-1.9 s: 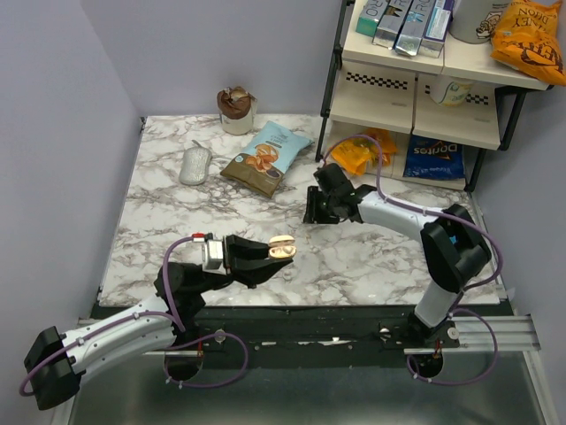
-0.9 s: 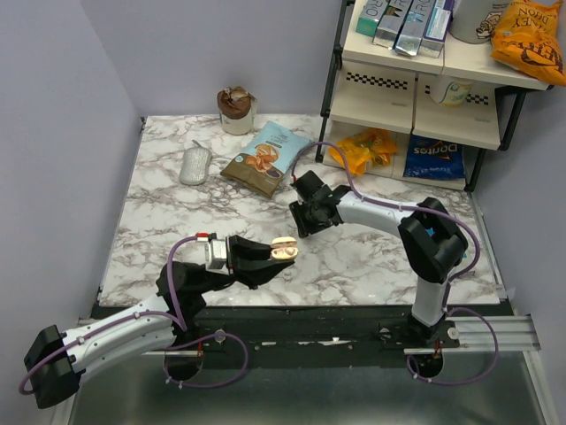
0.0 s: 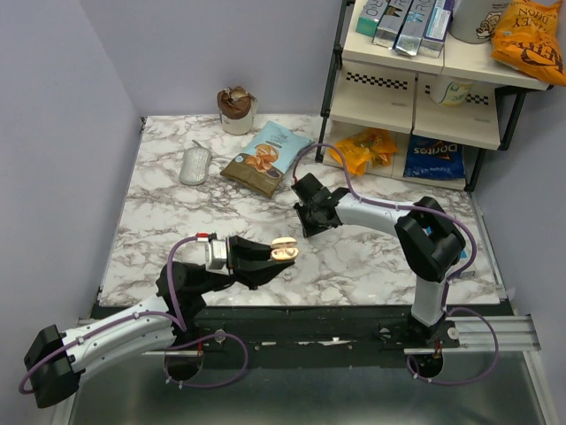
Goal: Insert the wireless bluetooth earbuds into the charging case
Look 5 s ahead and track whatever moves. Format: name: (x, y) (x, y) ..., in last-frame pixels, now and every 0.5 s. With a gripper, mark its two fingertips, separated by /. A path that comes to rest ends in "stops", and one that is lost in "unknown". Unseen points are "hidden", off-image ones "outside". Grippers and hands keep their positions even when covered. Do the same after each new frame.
beige charging case: (284, 249) (284, 249) (283, 238) (291, 209) (310, 171) (320, 171) (322, 170) (325, 169) (325, 166) stops
robot's left gripper: (292, 251)/(294, 260) (292, 251)/(294, 259) (287, 242)/(290, 250) (298, 207)/(303, 215) (319, 171)/(323, 179) (329, 171)/(332, 179) (334, 172)/(337, 179) (336, 172)/(339, 179) (337, 168)/(340, 174) stops
robot's right gripper: (305, 235)/(309, 234) (306, 235)/(309, 234) (312, 203)/(315, 203) (337, 147)/(341, 146) (336, 147)/(339, 144) (323, 154)/(326, 151) (320, 158)/(323, 155) (325, 153)/(328, 150) stops

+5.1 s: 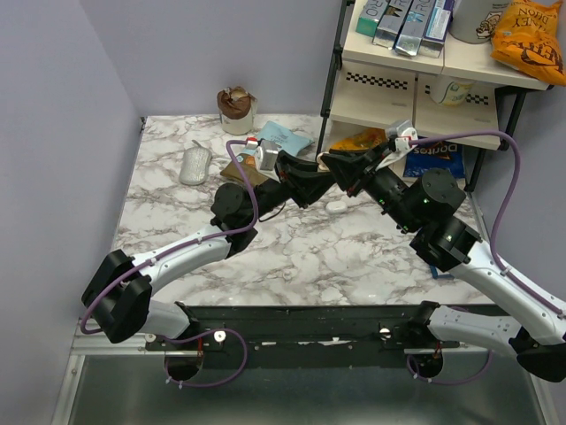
beige charging case: (326, 164) (326, 165) (320, 176) (313, 180) (314, 182) (314, 184) (315, 185) (316, 186) (316, 189) (317, 192) (316, 196)
small beige earbud: hidden hidden (316, 176) (309, 182) (310, 184) (310, 186) (310, 188) (311, 190) (312, 192) (313, 194) hidden
robot's left gripper: (338, 166)/(341, 172) (338, 166)/(341, 172) (328, 177)/(331, 184) (321, 181)/(324, 189) (322, 183)/(325, 191) (323, 184)/(326, 192) (324, 185)/(327, 193) (323, 185)/(326, 193) (323, 190)/(326, 198) stops
robot's right gripper: (324, 154)/(328, 151) (322, 156)/(333, 148) (344, 140)/(363, 131) (324, 169)/(344, 154) (321, 177)/(342, 159) (315, 175)/(337, 157) (311, 177)/(332, 158) (319, 175)/(341, 157) (312, 161)/(323, 153) (316, 174)/(327, 166) (314, 178)/(331, 166)

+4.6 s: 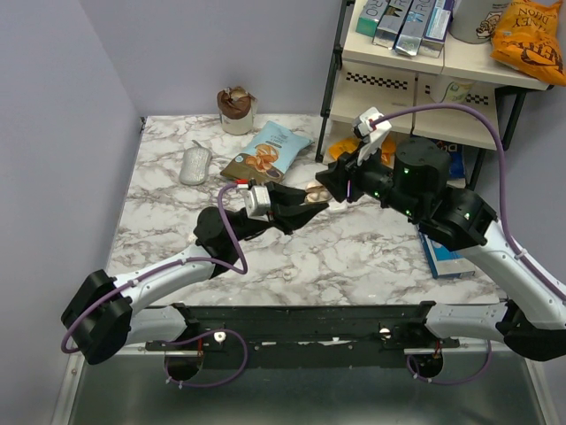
beige charging case: (317, 192) (316, 197) (314, 203) hidden hidden hidden hidden (296, 189) stops
robot's left gripper: (325, 193)/(327, 201) (325, 195)/(327, 203) (322, 199)/(324, 208) (310, 186)/(314, 191) (309, 200)/(313, 200) (303, 198)/(308, 197) (296, 188)/(303, 187) (277, 195)/(288, 193) (255, 202)/(277, 196) (261, 215)/(286, 209) (243, 225)/(268, 217)
robot's right gripper: (316, 175)/(327, 167) (315, 176)/(332, 164) (310, 184)/(324, 174) (337, 181)/(358, 173) (339, 208)/(359, 202) (340, 210)/(361, 205) (340, 210)/(361, 205) (340, 212)/(361, 206) (338, 211)/(362, 209) (336, 213)/(360, 215) (328, 208)/(350, 215)

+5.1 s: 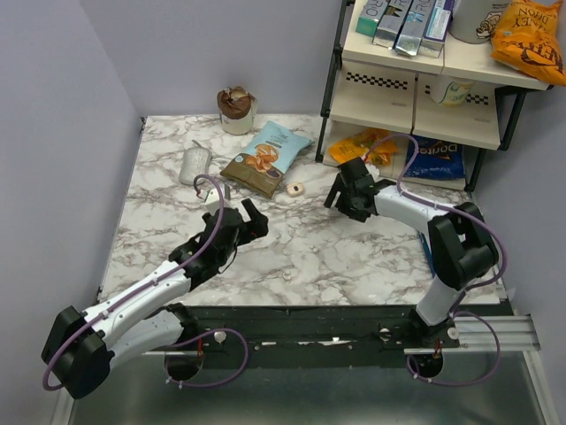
robot's left gripper: (241, 225)/(266, 217) (235, 225)/(260, 216) (235, 224)/(259, 214) (236, 225)/(259, 214) (234, 226)/(257, 216) (229, 232)/(252, 222) (225, 236)/(249, 225) (229, 226)/(256, 219) (258, 210)/(285, 216) (266, 213)/(289, 220) (261, 234)/(270, 234)
robot's right gripper: (328, 206)/(349, 216) (329, 203)/(344, 220) (329, 203)/(341, 216) (329, 208)/(337, 216) (333, 217)/(342, 219) (299, 242)/(303, 238) (291, 238)/(302, 229) (300, 215)/(316, 209) (316, 232)/(332, 228) (320, 236)/(336, 232) (304, 220)/(310, 219)

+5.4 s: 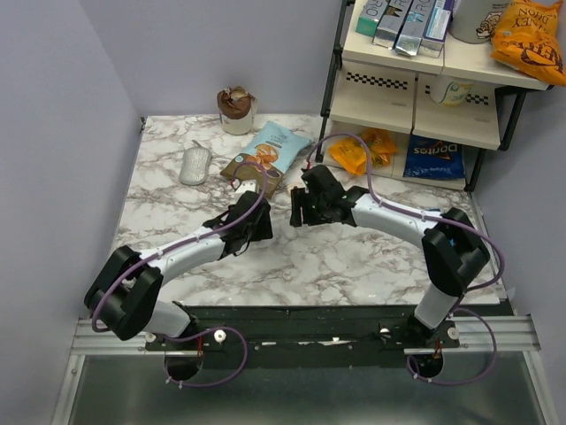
robot's left gripper: (252, 230)/(270, 228) (238, 240)/(256, 235) (227, 243)/(245, 236) (225, 245)/(242, 238) (220, 243)/(237, 236) (218, 243)/(235, 235) (219, 244)/(238, 235) (255, 240)/(255, 240) (291, 226)/(291, 226) (292, 231)/(292, 231) (295, 239)/(295, 239)
robot's right gripper: (292, 222)/(310, 220) (287, 225)/(307, 219) (281, 231)/(301, 221) (287, 232)/(297, 227) (296, 230)/(306, 236) (290, 220)/(297, 229) (289, 222)/(305, 234) (317, 201)/(317, 201) (305, 202)/(305, 202) (301, 206)/(301, 206) (303, 216)/(303, 216)

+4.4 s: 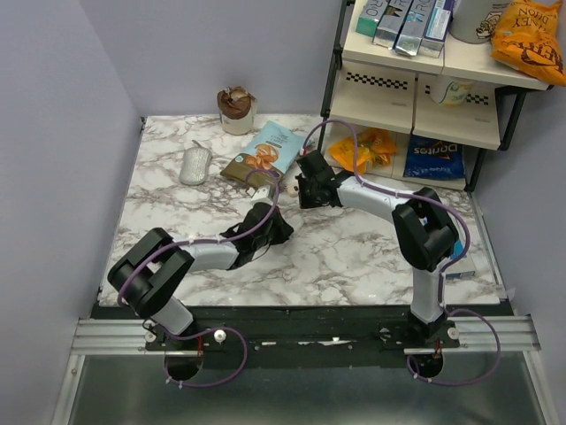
white oval earbud case: (294, 225) (294, 225) (294, 225) (293, 224) (293, 224) (294, 226) (291, 226) (290, 227) (290, 227) (286, 228) (284, 233)
robot's left gripper: (293, 228)/(293, 228) (293, 239)/(293, 239) (293, 236)/(293, 236) (281, 230)/(281, 230) (287, 237)/(287, 237) (292, 234)/(292, 234) (281, 228)/(281, 228) (258, 207)/(276, 206) (248, 230)/(256, 230) (242, 228)/(261, 227) (248, 219)/(275, 220)
robot's right gripper: (302, 205)/(302, 205) (303, 214)/(303, 214) (308, 223)/(308, 223) (302, 200)/(302, 200) (299, 207)/(299, 207) (299, 218)/(299, 218) (298, 226)/(298, 226) (307, 218)/(313, 218) (294, 212)/(296, 212) (290, 221)/(291, 220) (308, 201)/(318, 201)

